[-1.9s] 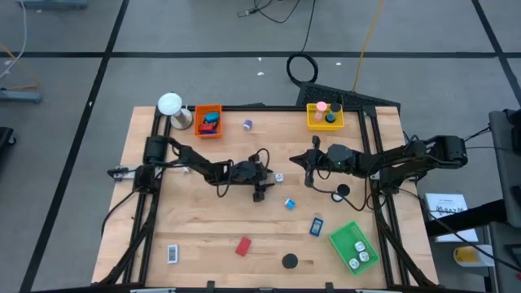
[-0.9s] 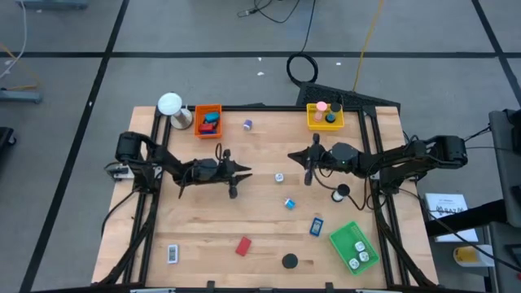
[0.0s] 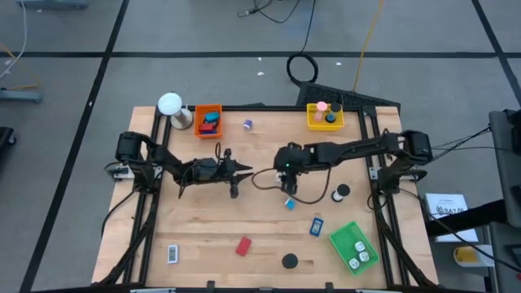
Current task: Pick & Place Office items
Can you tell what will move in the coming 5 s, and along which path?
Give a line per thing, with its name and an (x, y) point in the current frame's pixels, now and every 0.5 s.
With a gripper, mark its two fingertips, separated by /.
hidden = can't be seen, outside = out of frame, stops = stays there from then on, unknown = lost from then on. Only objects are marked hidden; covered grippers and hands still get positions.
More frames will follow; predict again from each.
small white-topped spool: (279, 177) hidden hidden hidden hidden (325, 204) hidden hidden hidden hidden hidden
robot's right gripper: (278, 177)/(280, 167) (277, 186)/(278, 172) (278, 183)/(278, 172) (278, 182)/(278, 176) (292, 186)/(295, 180) (325, 221)/(330, 215) (346, 248)/(351, 243) (350, 239)/(355, 234) (338, 239)/(344, 235) stops

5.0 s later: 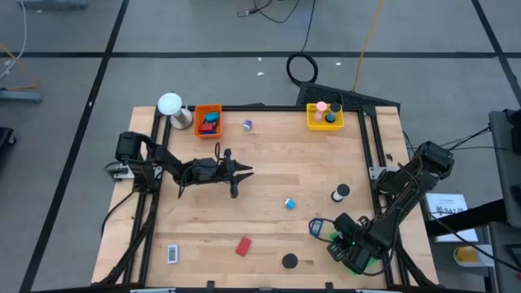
robot's left gripper: (253, 169)/(254, 173) (253, 169)/(254, 173) (253, 169)/(254, 173) (254, 169)/(255, 174) (255, 175)/(256, 180) (256, 181)/(256, 182) (256, 180)/(256, 182) (252, 186)/(252, 188) (232, 192)/(232, 195) (216, 183)/(218, 189) (189, 168)/(196, 178)
robot's right gripper: (337, 240)/(343, 235) (338, 241)/(344, 235) (335, 233)/(339, 227) (341, 215)/(342, 214) (317, 198)/(318, 197) (299, 201)/(299, 200) stops

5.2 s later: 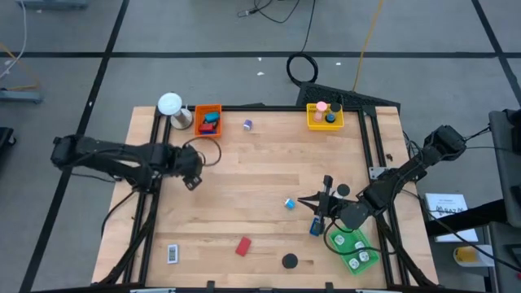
robot's left gripper: (184, 163)/(192, 173) (180, 159)/(189, 167) (181, 160)/(191, 167) (182, 167)/(191, 173) (202, 166)/(206, 170) (244, 175)/(246, 180) (249, 181)/(251, 186) (244, 184)/(247, 191) (247, 199)/(247, 207) (246, 184)/(244, 195) (251, 181)/(245, 195)

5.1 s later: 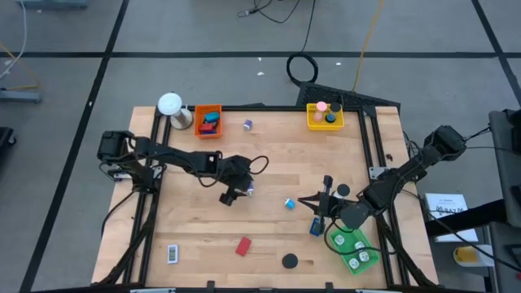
small purple spool: (249, 189) (249, 191) (250, 193) (251, 193) (251, 193) (252, 193) (252, 194) (254, 191) (257, 186) (260, 184) (266, 187)
robot's left gripper: (253, 180)/(247, 194) (252, 182)/(246, 194) (247, 187)/(242, 200) (253, 186)/(247, 199) (248, 190)/(245, 198) (250, 188)/(247, 200) (253, 189)/(251, 199) (255, 189)/(254, 195) (259, 183)/(258, 190) (262, 181)/(262, 188) (268, 186)/(267, 192)
robot's right gripper: (298, 199)/(298, 199) (298, 199)/(298, 199) (298, 199)/(298, 199) (298, 199)/(298, 199) (298, 199)/(298, 199) (298, 199)/(298, 199) (298, 199)/(298, 199) (297, 199)/(297, 199) (294, 195)/(294, 195) (274, 180)/(275, 177) (271, 192)/(269, 180)

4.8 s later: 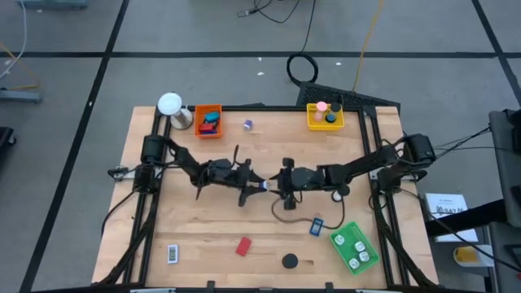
robot's left gripper: (267, 184)/(267, 190) (270, 187)/(269, 192) (270, 189)/(268, 195) (268, 186)/(264, 196) (256, 174)/(256, 183) (257, 176)/(257, 182) (258, 179)/(258, 180) (252, 179)/(252, 180) stops
robot's right gripper: (269, 189)/(269, 179) (268, 193)/(265, 182) (267, 194)/(264, 186) (269, 191)/(267, 184) (298, 174)/(299, 167) (310, 175)/(313, 168) (311, 174)/(314, 164) (313, 165)/(319, 156) (310, 170)/(317, 158) (309, 175)/(316, 164) (308, 177)/(313, 168)

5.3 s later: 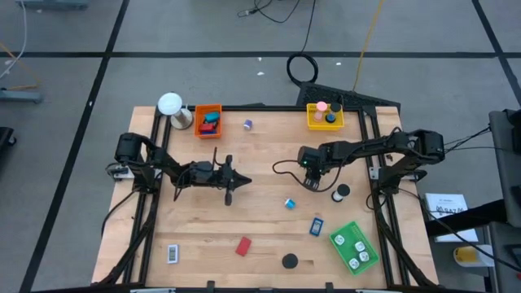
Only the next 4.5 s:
robot's right gripper: (308, 175)/(311, 170) (311, 179)/(315, 174) (329, 217)/(333, 211) (347, 247)/(353, 242) (347, 252)/(353, 248) (347, 252)/(353, 247) (347, 253)/(353, 248) stops

